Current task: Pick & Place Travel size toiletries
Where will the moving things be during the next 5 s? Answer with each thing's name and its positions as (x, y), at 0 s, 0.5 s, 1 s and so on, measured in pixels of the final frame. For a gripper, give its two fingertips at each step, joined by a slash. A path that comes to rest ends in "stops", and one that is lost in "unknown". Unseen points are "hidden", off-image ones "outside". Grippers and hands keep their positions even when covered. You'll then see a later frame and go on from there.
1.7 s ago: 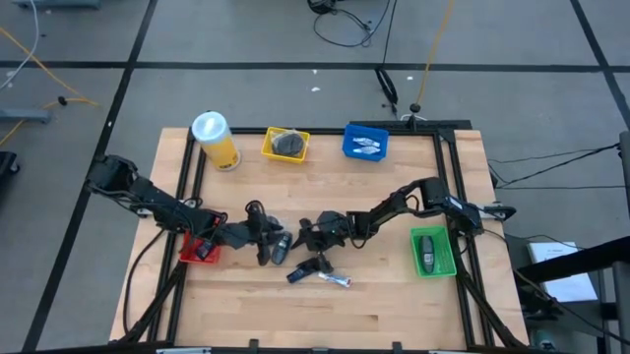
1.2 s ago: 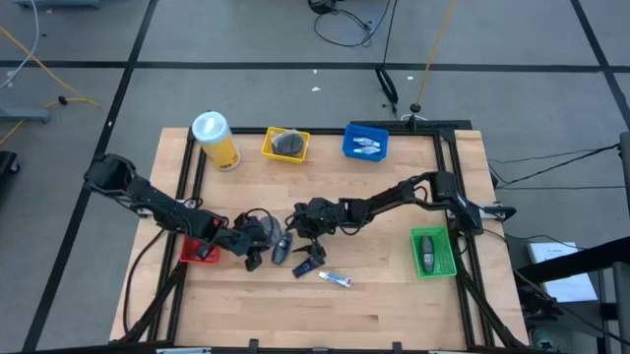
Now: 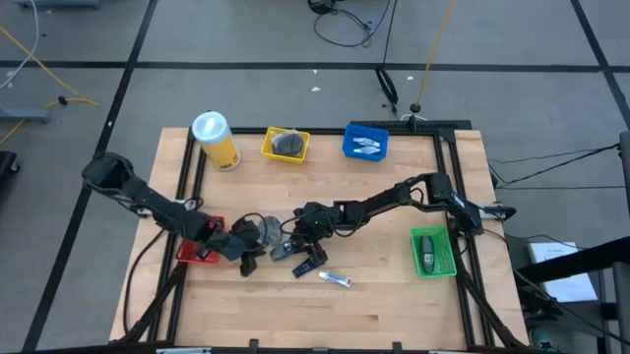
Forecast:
gray toiletry bottle: (285, 250) (292, 247) (314, 243) hidden hidden hidden (417, 236) hidden (417, 247) stops
green plastic basket: (433, 252) (433, 252) (433, 252) (433, 252) (436, 252) (429, 236) (416, 238) (415, 249) stops
robot's left gripper: (265, 250)/(266, 253) (281, 243)/(282, 247) (281, 235)/(282, 239) (283, 235)/(285, 239) (285, 235)/(286, 239) (288, 234)/(289, 238) (299, 235)/(299, 240) (297, 237)/(298, 241) (297, 236)/(298, 240) (299, 234)/(299, 238) (301, 227)/(301, 232)
robot's right gripper: (293, 251)/(289, 239) (294, 255)/(289, 239) (335, 243)/(336, 230) (433, 257)/(445, 252) (438, 251)/(453, 247) (430, 234)/(444, 228) (414, 233)/(427, 225) (417, 250)/(429, 241) (408, 245)/(422, 234) (380, 250)/(383, 232) (358, 270)/(357, 251)

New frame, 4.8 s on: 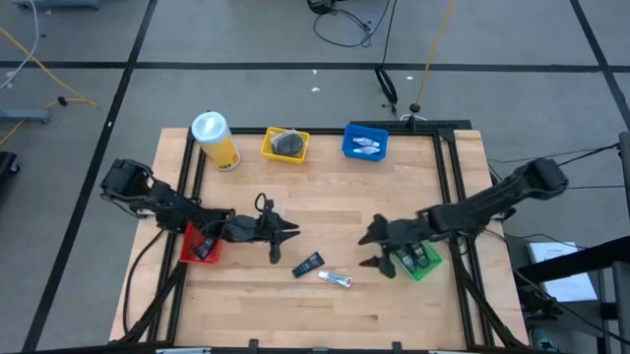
dark blue tube: (308, 265) (308, 265) (308, 265) (308, 265) (309, 265) (309, 265) (295, 260) (259, 249) (237, 243) hidden hidden
robot's left gripper: (301, 228)/(301, 233) (300, 229)/(301, 233) (300, 229)/(300, 234) (281, 240)/(282, 245) (290, 250)/(292, 257) (304, 253)/(309, 274) (305, 256)/(309, 267) (291, 252)/(293, 257) (204, 236)/(209, 238) (191, 230)/(201, 234) (232, 215)/(245, 228)
robot's right gripper: (359, 264)/(358, 245) (371, 264)/(373, 245) (374, 250)/(377, 230) (336, 266)/(332, 245) (338, 259)/(335, 238) (350, 254)/(348, 232) (349, 254)/(348, 232) (350, 254)/(349, 233) (350, 254)/(349, 233) (350, 254)/(348, 233) (359, 278)/(352, 257)

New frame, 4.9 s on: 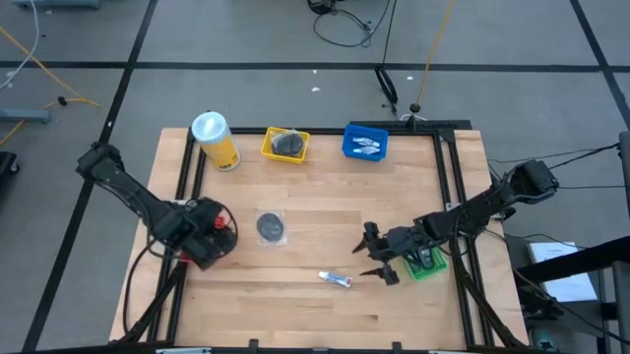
white toothpaste tube: (335, 278) (335, 279) (335, 280) (332, 265) (352, 189) (360, 157) (363, 144) stops
robot's left gripper: (212, 219)/(228, 228) (274, 215)/(283, 232) (296, 216)/(306, 232) (302, 219)/(311, 234) (291, 222)/(299, 236) (290, 220)/(299, 234) (292, 222)/(300, 236) (285, 217)/(293, 232) (250, 207)/(257, 221) (279, 232)/(277, 249) (280, 231)/(280, 245)
robot's right gripper: (359, 274)/(352, 253) (344, 281)/(340, 260) (340, 290)/(335, 270) (336, 271)/(335, 266) (352, 200)/(353, 200) (370, 141)/(371, 140) (369, 144)/(370, 140) (370, 132)/(373, 125) (341, 216)/(342, 210) (343, 244)/(343, 239) (342, 239)/(342, 234)

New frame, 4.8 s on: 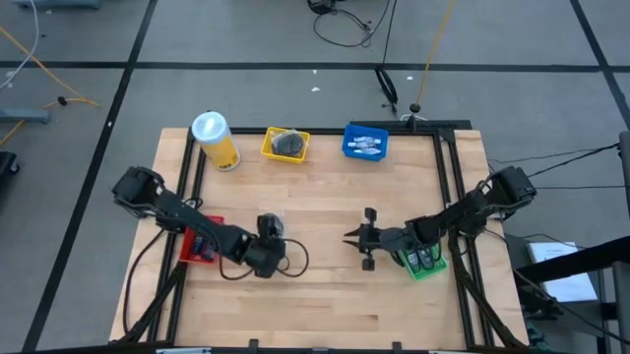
gray disc in clear wrapper: (271, 226) (267, 218) hidden (288, 240) (289, 241) (290, 237) (290, 234) (292, 232) stops
robot's left gripper: (281, 235)/(280, 250) (274, 229)/(275, 235) (278, 232)/(278, 233) (314, 256)/(314, 256) (292, 246)/(291, 257) (285, 233)/(287, 246) (302, 246)/(302, 247) (299, 244)/(298, 256) (288, 231)/(290, 241) (299, 240)/(299, 240) (264, 212)/(264, 212)
robot's right gripper: (342, 241)/(343, 236) (342, 239)/(342, 234) (342, 239)/(342, 235) (342, 247)/(342, 242) (342, 252)/(342, 240) stops

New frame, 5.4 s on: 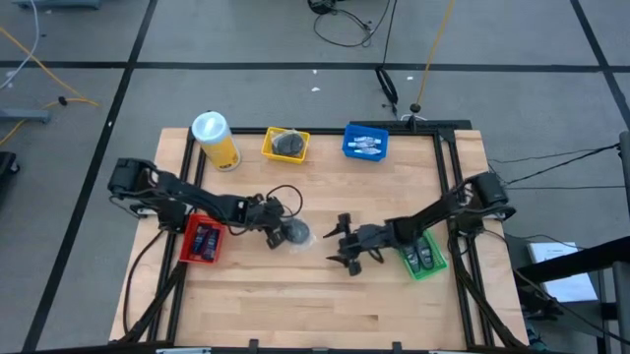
gray disc in clear wrapper: (296, 232) (310, 234) (309, 235) (313, 239) (321, 230) (329, 228) (330, 220) (329, 221) (314, 191) hidden (287, 142)
robot's left gripper: (280, 222)/(280, 222) (295, 229)/(295, 229) (297, 238)/(297, 238) (292, 246)/(292, 248) (298, 219)/(298, 224) (320, 207)/(322, 225) (326, 215)/(326, 227) (323, 213)/(324, 227) (313, 204)/(314, 206) (287, 139)/(288, 140) (285, 138)/(288, 140)
robot's right gripper: (326, 257)/(323, 237) (318, 244)/(314, 229) (318, 240)/(315, 230) (319, 241)/(319, 241) (328, 232)/(328, 231) (334, 227)/(334, 226) (335, 220)/(335, 219) (334, 220)/(334, 219) (339, 229)/(340, 219) (340, 242)/(340, 229) (340, 242)/(341, 229)

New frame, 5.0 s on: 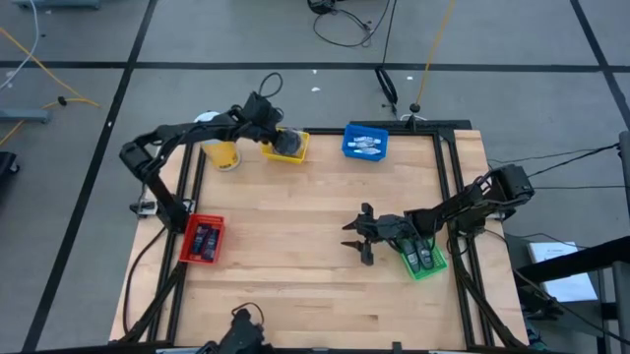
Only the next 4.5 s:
robot's left gripper: (285, 138)/(288, 140) (277, 121)/(288, 129) (288, 136)/(289, 138) (295, 132)/(296, 133) (308, 159)/(308, 159) (310, 177)/(310, 177) (272, 176)/(273, 177) (255, 186)/(255, 187) (254, 194)/(253, 196) (254, 196)/(253, 198)
robot's right gripper: (340, 242)/(341, 229) (340, 242)/(341, 229) (340, 242)/(341, 229) (345, 242)/(345, 231) (376, 222)/(376, 222) (402, 216)/(402, 216) (396, 212)/(396, 212) (395, 206)/(395, 206) stops

